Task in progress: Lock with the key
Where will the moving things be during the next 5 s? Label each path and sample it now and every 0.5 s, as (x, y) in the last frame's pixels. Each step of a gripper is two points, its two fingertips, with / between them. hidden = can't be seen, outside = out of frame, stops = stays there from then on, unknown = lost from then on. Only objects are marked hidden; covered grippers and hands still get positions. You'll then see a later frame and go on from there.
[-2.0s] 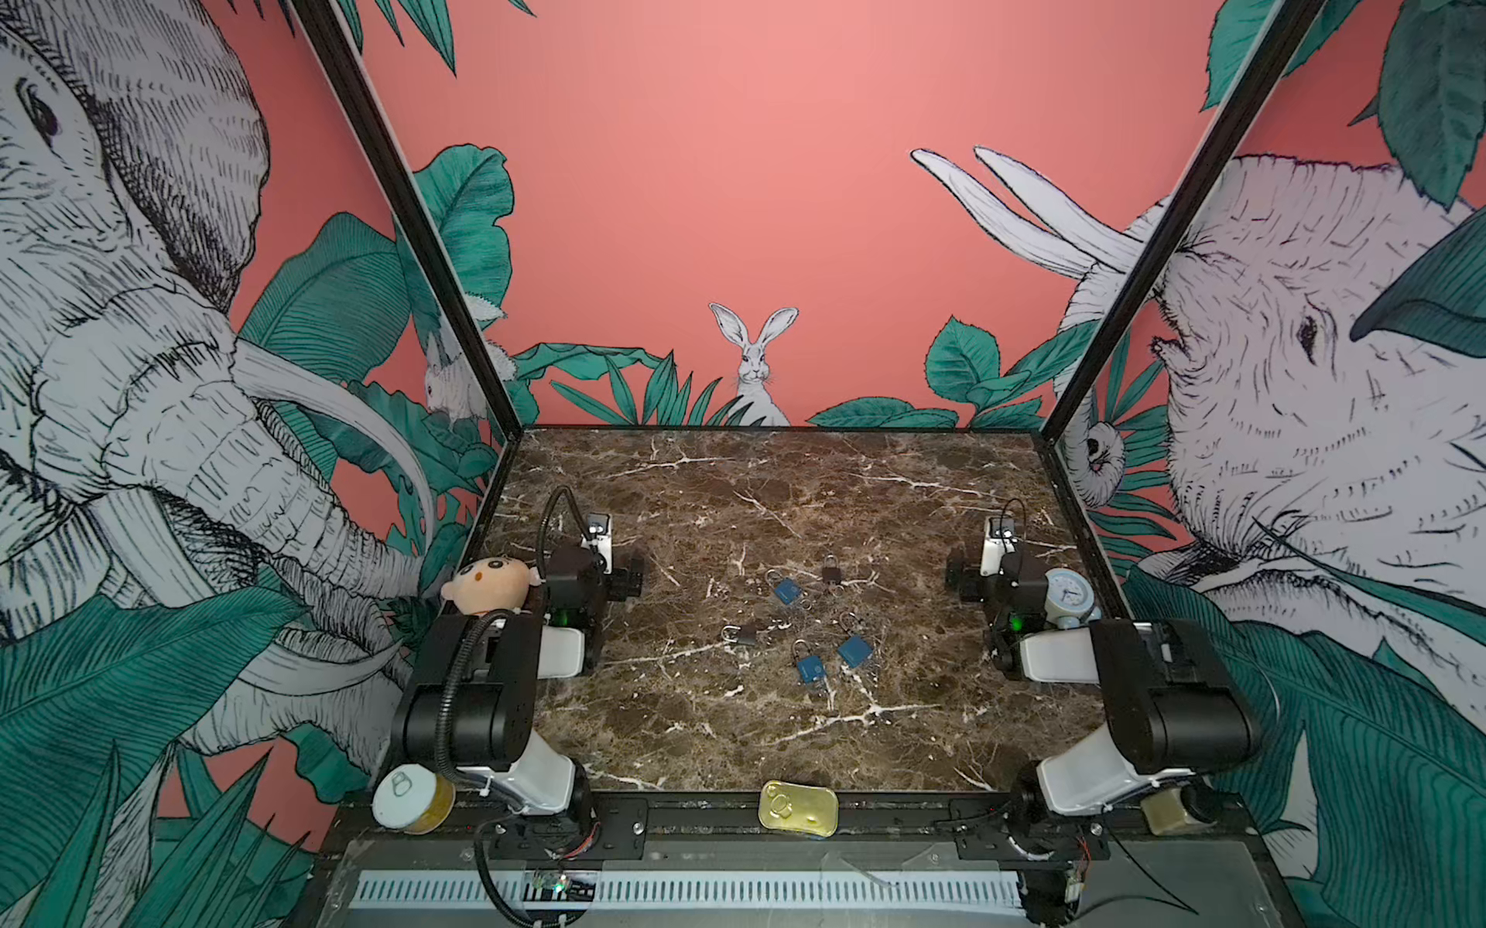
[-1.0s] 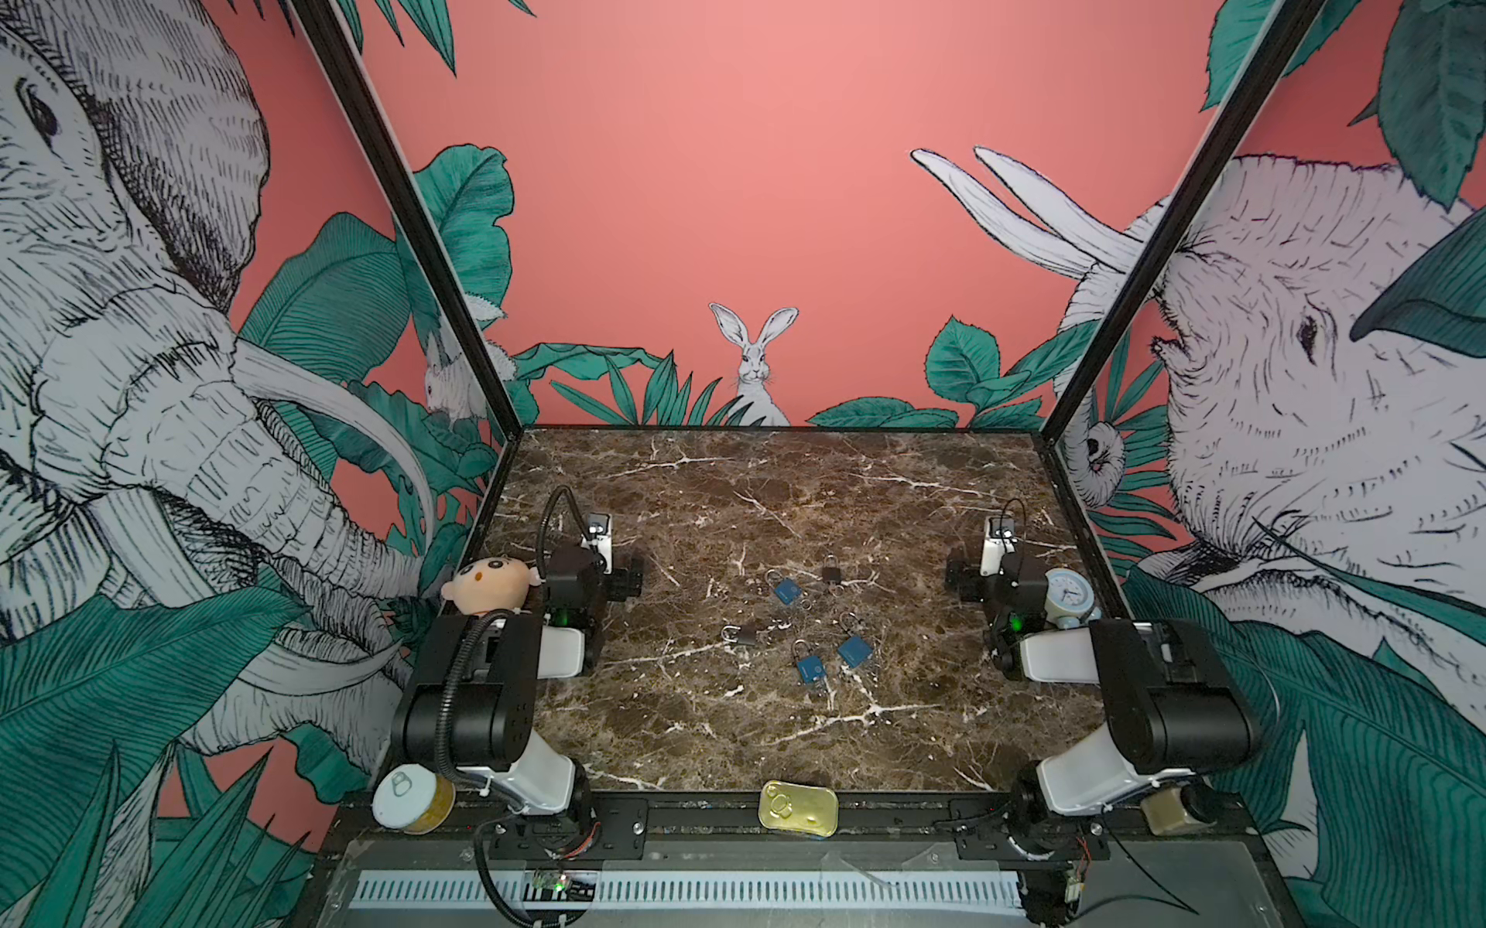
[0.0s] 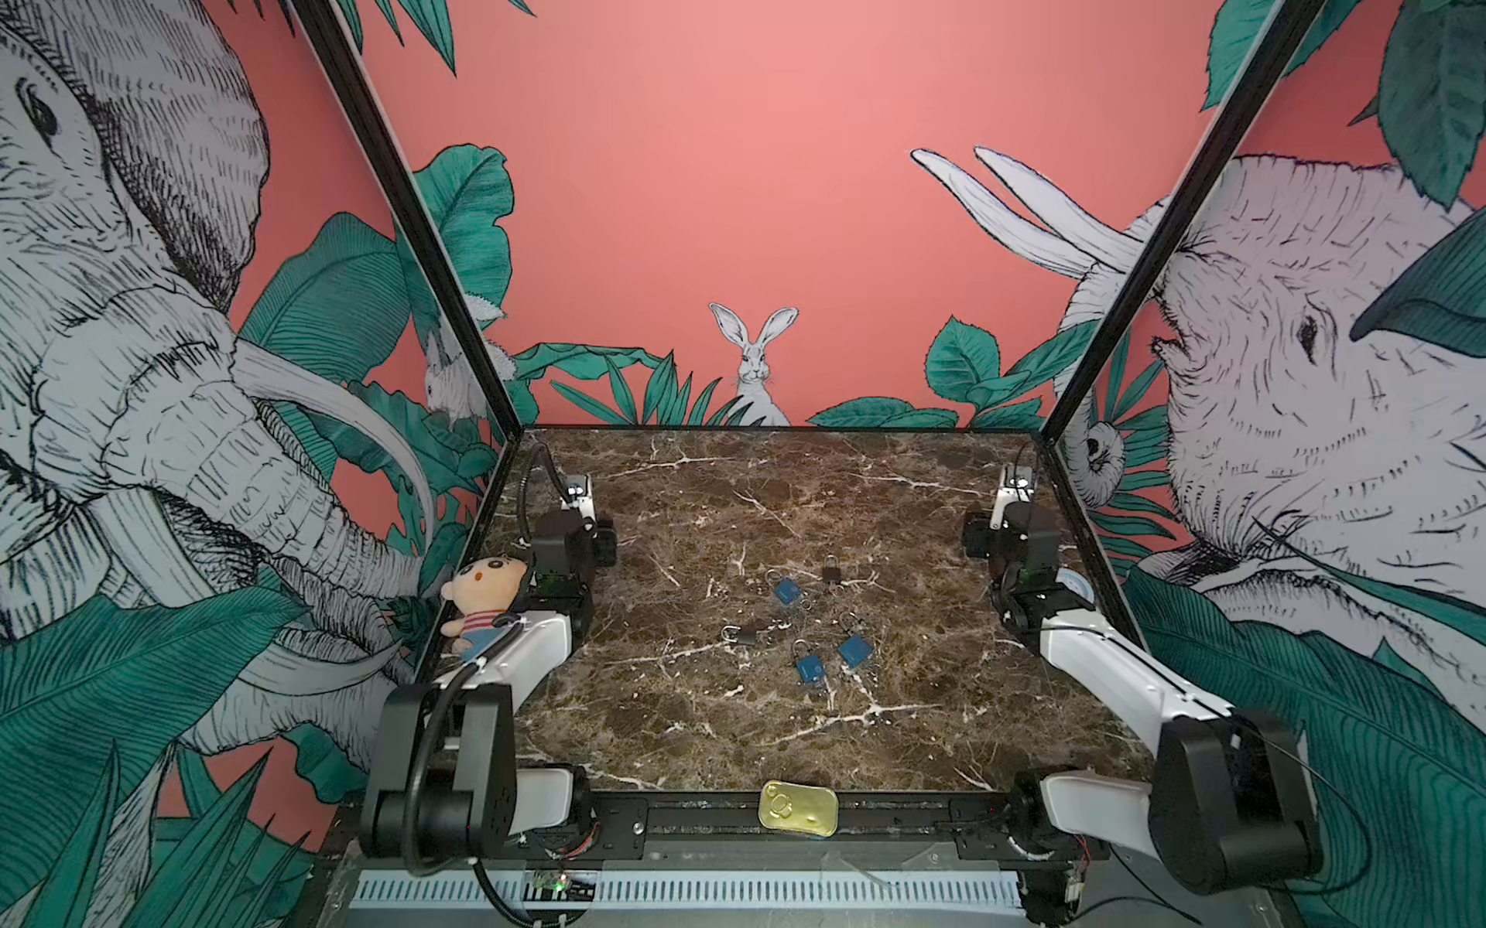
robot's left gripper: (579, 515)/(605, 515) (653, 536)/(671, 537) (664, 561)/(681, 560) (667, 563)/(684, 562) (667, 562)/(684, 561) (668, 562)/(683, 561) (714, 574)/(726, 575) (770, 575)/(782, 576) (793, 567)/(804, 567) (808, 576)/(820, 574) (818, 575)/(828, 573)
robot's right gripper: (976, 504)/(1019, 509) (876, 595)/(902, 586) (843, 656)/(866, 644) (840, 660)/(860, 648) (839, 659)/(860, 646) (839, 656)/(857, 645) (827, 611)/(846, 599) (815, 614)/(832, 601) stops

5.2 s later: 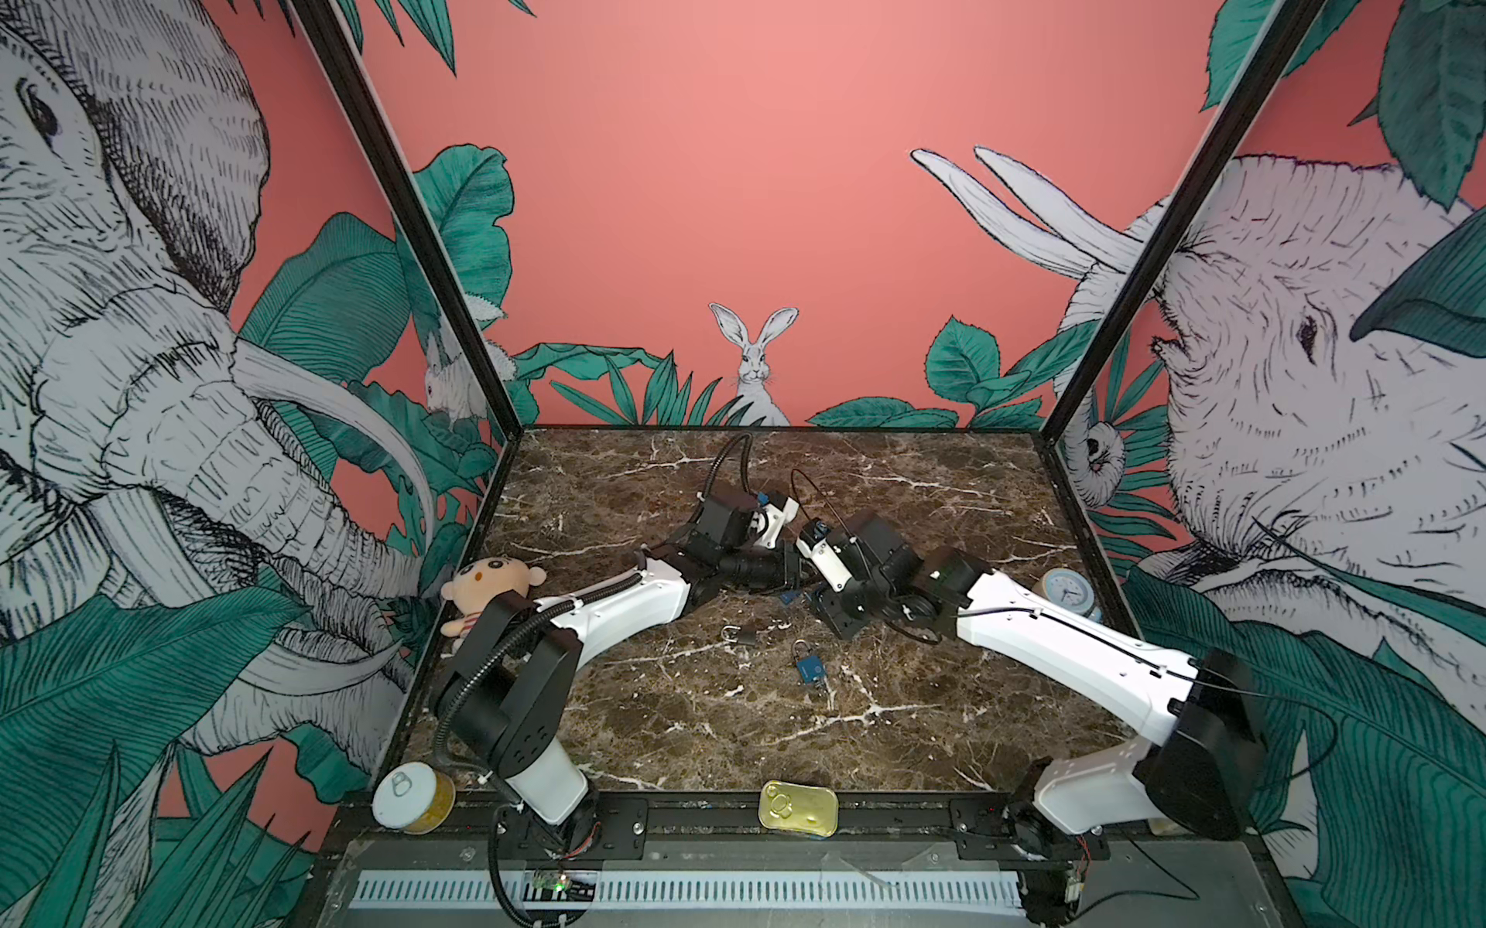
large blue padlock: hidden hidden hidden (823, 585) (830, 572) (827, 561) stops
robot's left gripper: (821, 576)/(830, 574) (825, 577)/(834, 574) (833, 571)/(835, 571) (831, 562)/(832, 562) (837, 540)/(838, 539) (832, 541)/(833, 540) (834, 533)/(835, 532) (834, 532)/(836, 532) (834, 531)/(835, 531) (821, 525)/(829, 519) (780, 506)/(797, 503)
robot's right gripper: (811, 609)/(829, 595) (810, 609)/(828, 596) (810, 609)/(828, 596) (812, 607)/(836, 590) (847, 578)/(870, 568) (836, 568)/(855, 558) (829, 569)/(845, 560) (825, 563)/(839, 556) (825, 559)/(830, 556) (828, 559)/(833, 557) (827, 573)/(831, 569)

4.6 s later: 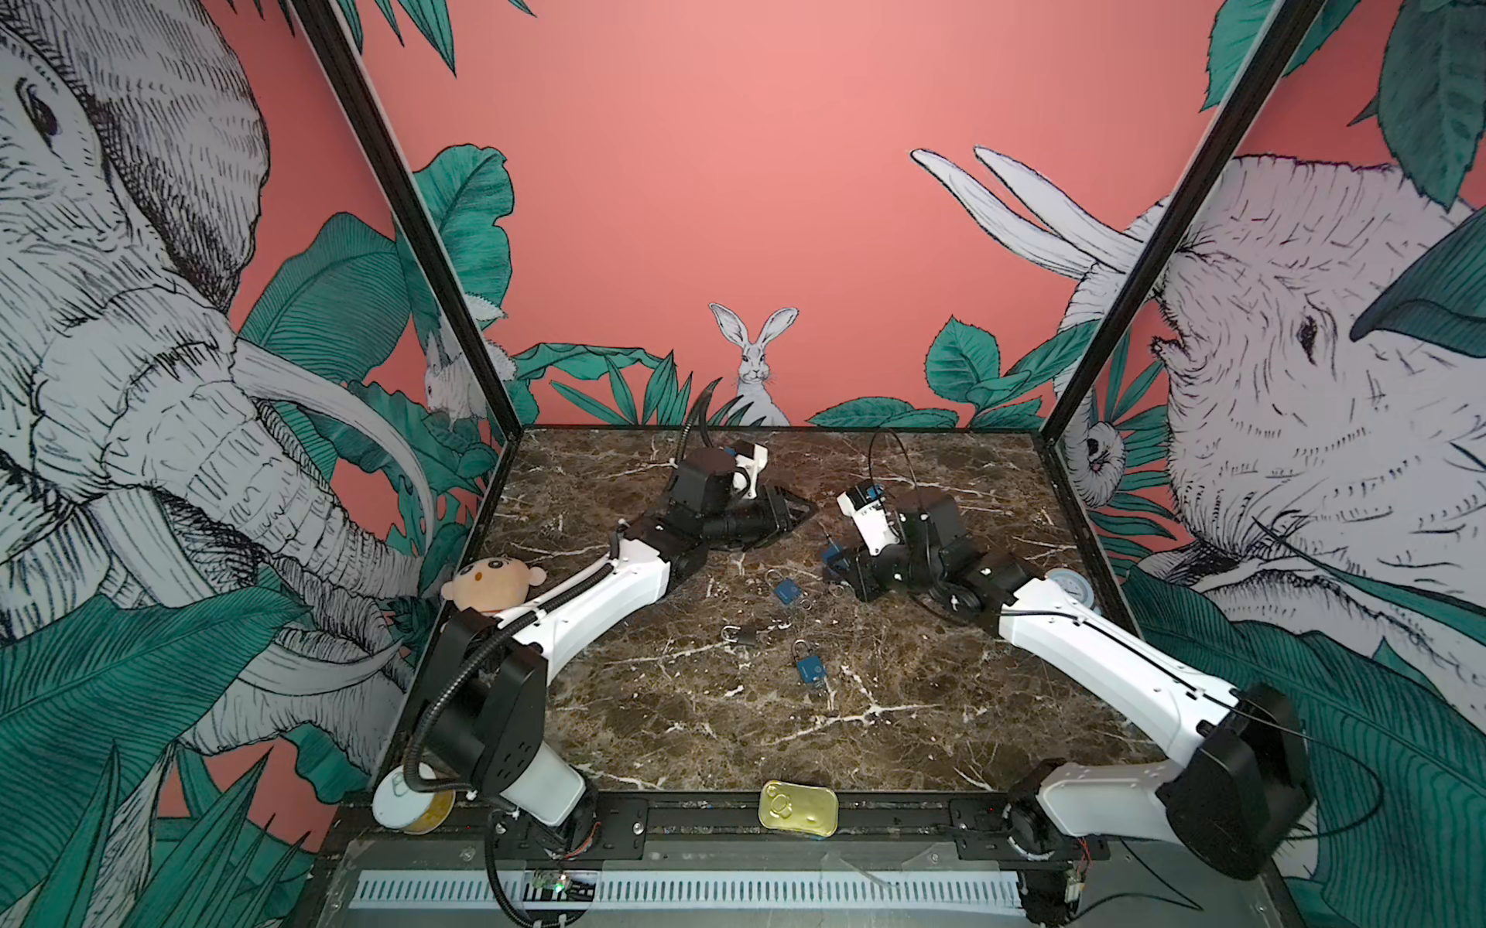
robot's left gripper: (806, 515)/(816, 508) (781, 507)/(798, 505) (793, 500)/(806, 500) (812, 513)/(819, 511) (811, 524)/(817, 524) (812, 528)/(814, 528) (811, 527)/(811, 527) (812, 522)/(813, 522) (812, 526)/(813, 526) (815, 535)/(816, 535) (819, 538)/(820, 538)

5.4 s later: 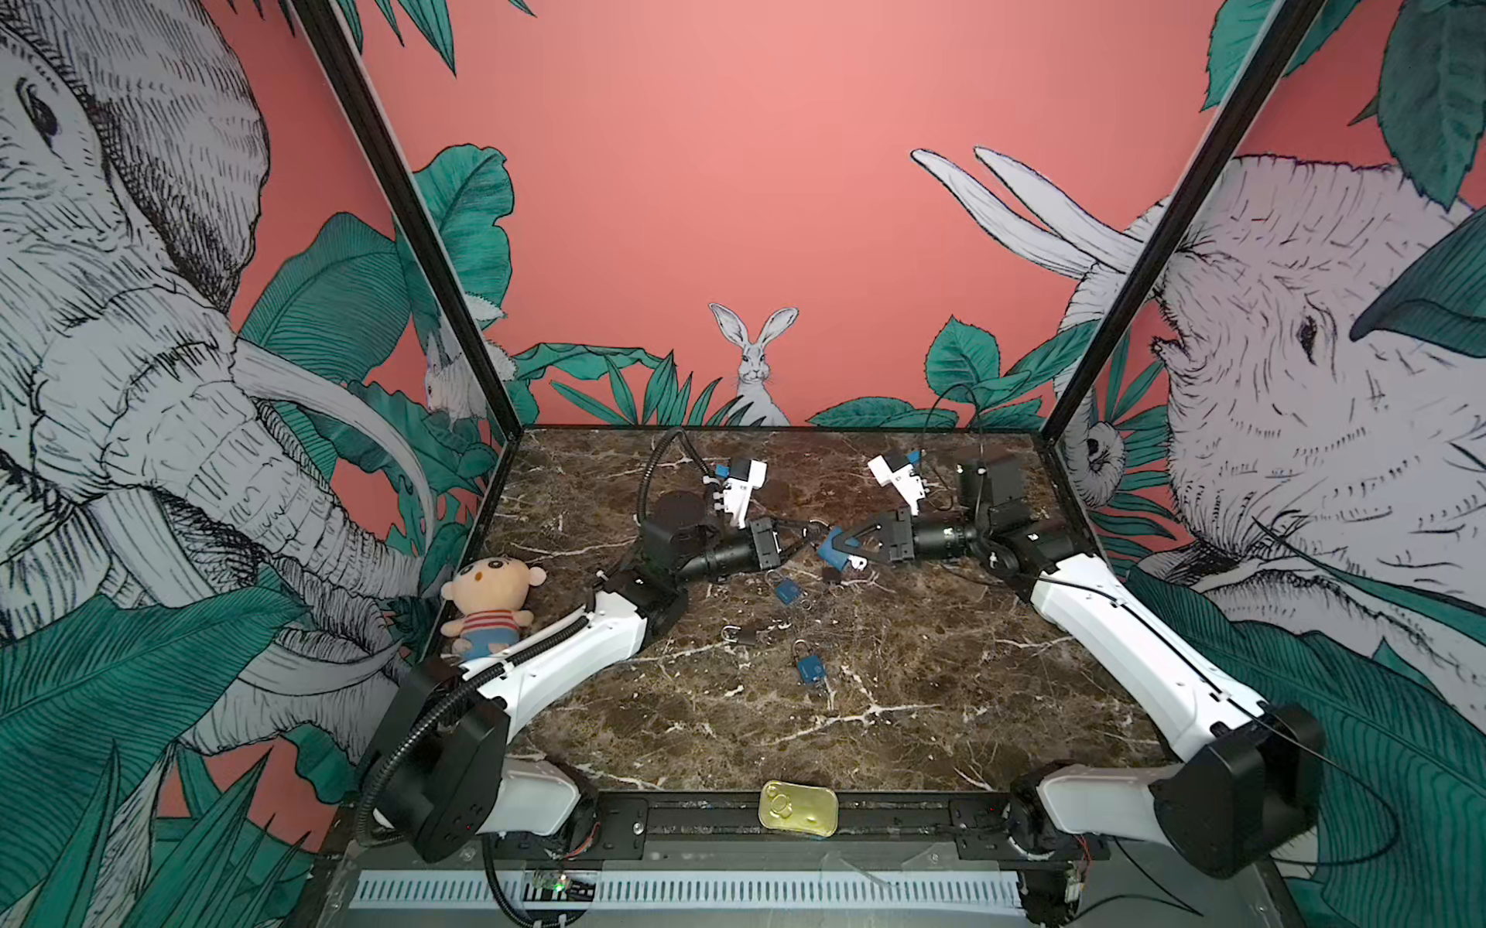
large blue padlock: (829, 545) (831, 545) (828, 549) (826, 545) (825, 538) (826, 528) (828, 517) (831, 505) (822, 497) (809, 491) (801, 498)
silver key: (854, 561) (854, 561) (851, 565) (849, 562) (848, 556) (849, 547) (853, 536) (856, 526) (849, 519) (847, 517) (871, 521)
robot's left gripper: (822, 536)/(823, 536) (827, 538)/(829, 537) (822, 535)/(824, 535) (814, 541)/(816, 541) (812, 533)/(813, 534) (805, 505)/(805, 505) (810, 491)/(811, 491) (817, 490)/(818, 490) (813, 483)/(814, 483) (778, 458)/(778, 457) (787, 485)/(787, 484)
robot's right gripper: (837, 550)/(838, 551) (835, 547)/(836, 548) (831, 547)/(832, 548) (828, 555)/(830, 554) (843, 537)/(849, 535) (867, 540)/(873, 540) (858, 537)/(860, 538) (852, 532)/(853, 532) (851, 528)/(851, 528) (849, 529)/(849, 529) (878, 532)/(878, 532)

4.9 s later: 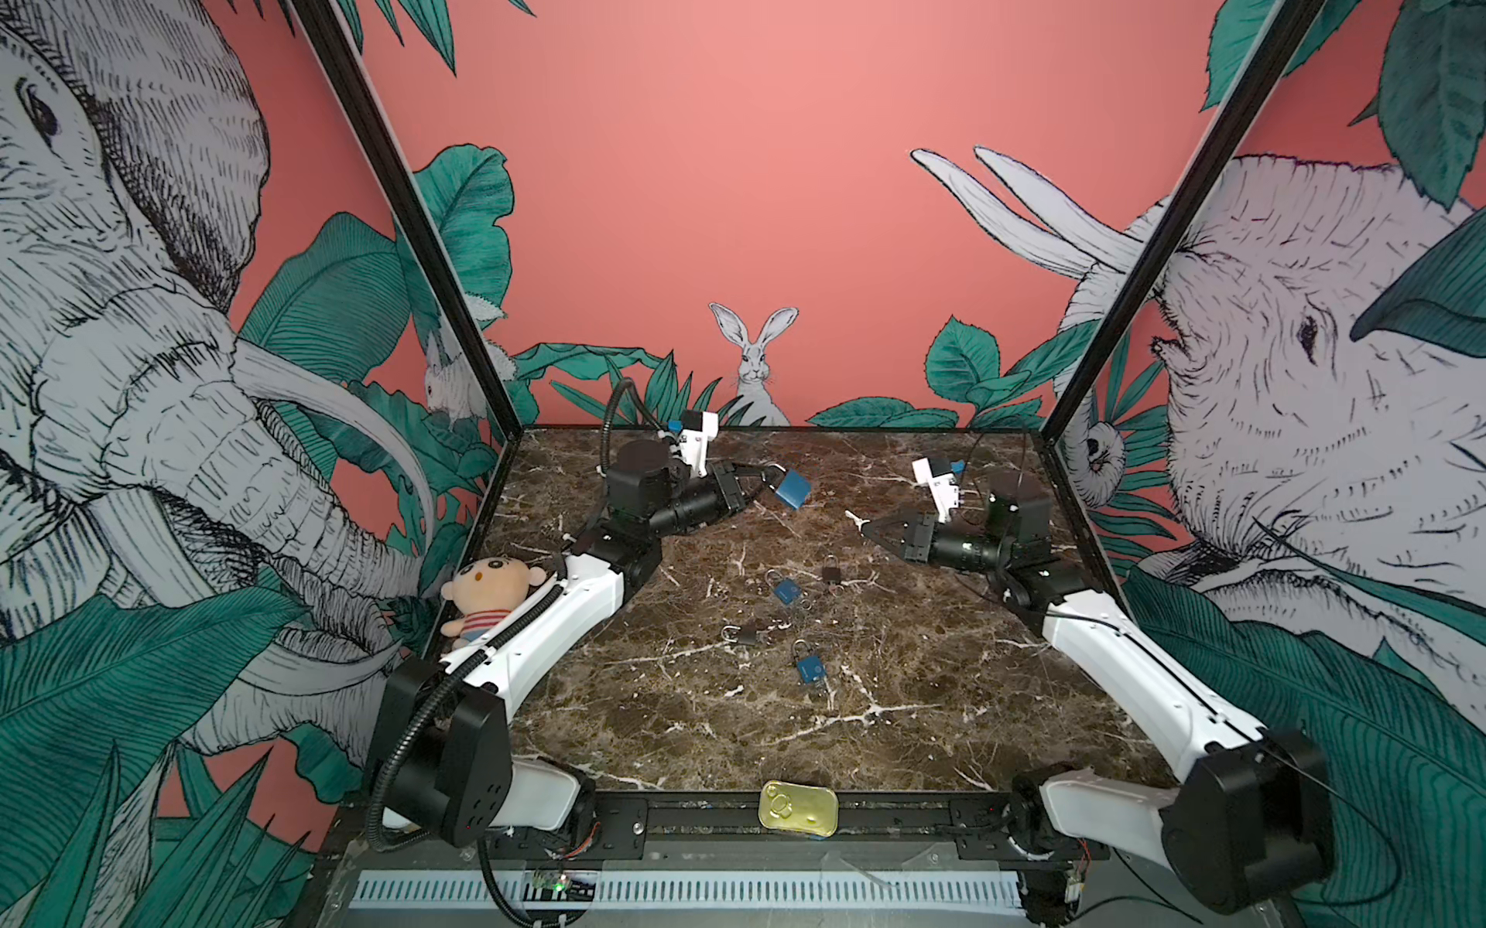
large blue padlock: (789, 487) (859, 543) (908, 568) (915, 583) stops
silver key: (859, 522) (908, 517) hidden hidden hidden hidden hidden hidden hidden hidden hidden
robot's left gripper: (777, 474)/(777, 474) (856, 537)/(858, 536) (908, 554)/(909, 553) (915, 568)/(916, 567) (915, 571)/(918, 569) (896, 565)/(905, 561) (869, 520)/(878, 517) (867, 488)/(875, 485) (861, 491)/(869, 487) (852, 496)/(860, 492) (801, 492)/(811, 489)
robot's right gripper: (867, 534)/(867, 534) (945, 541)/(945, 541) (966, 555)/(966, 555) (962, 551)/(962, 551) (960, 550)/(960, 550) (958, 560)/(958, 560) (943, 572)/(943, 572) (929, 572)/(929, 572) (926, 574)/(931, 577) (933, 563)/(939, 568) (916, 564)/(925, 568)

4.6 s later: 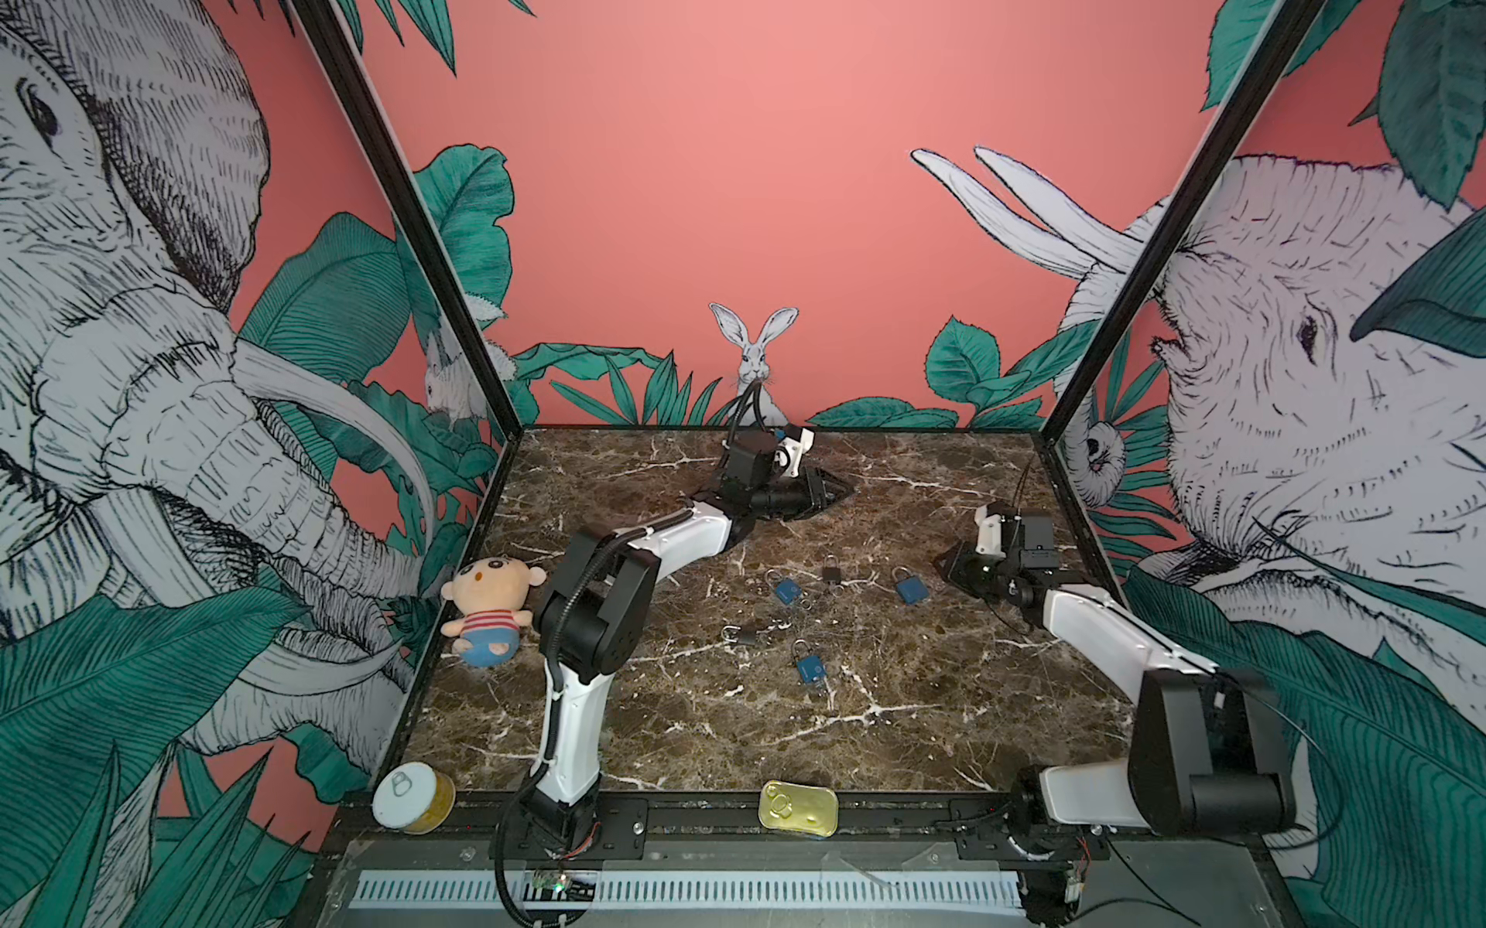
robot's left gripper: (844, 492)/(852, 488) (784, 499)/(796, 497) (732, 529)/(745, 527) (708, 531)/(721, 528) (706, 534)/(718, 531) (703, 535)/(715, 531) (703, 534)/(715, 531) (707, 534)/(717, 530) (718, 528)/(728, 525) (778, 537)/(786, 534) (797, 541)/(805, 539)
robot's right gripper: (933, 558)/(940, 563) (903, 566)/(912, 569) (844, 574)/(860, 575) (819, 573)/(843, 574) (814, 567)/(835, 568) (819, 570)/(838, 572) (820, 570)/(837, 572) (821, 569)/(834, 570) (822, 555)/(835, 554) (809, 566)/(822, 563) (807, 566)/(820, 563)

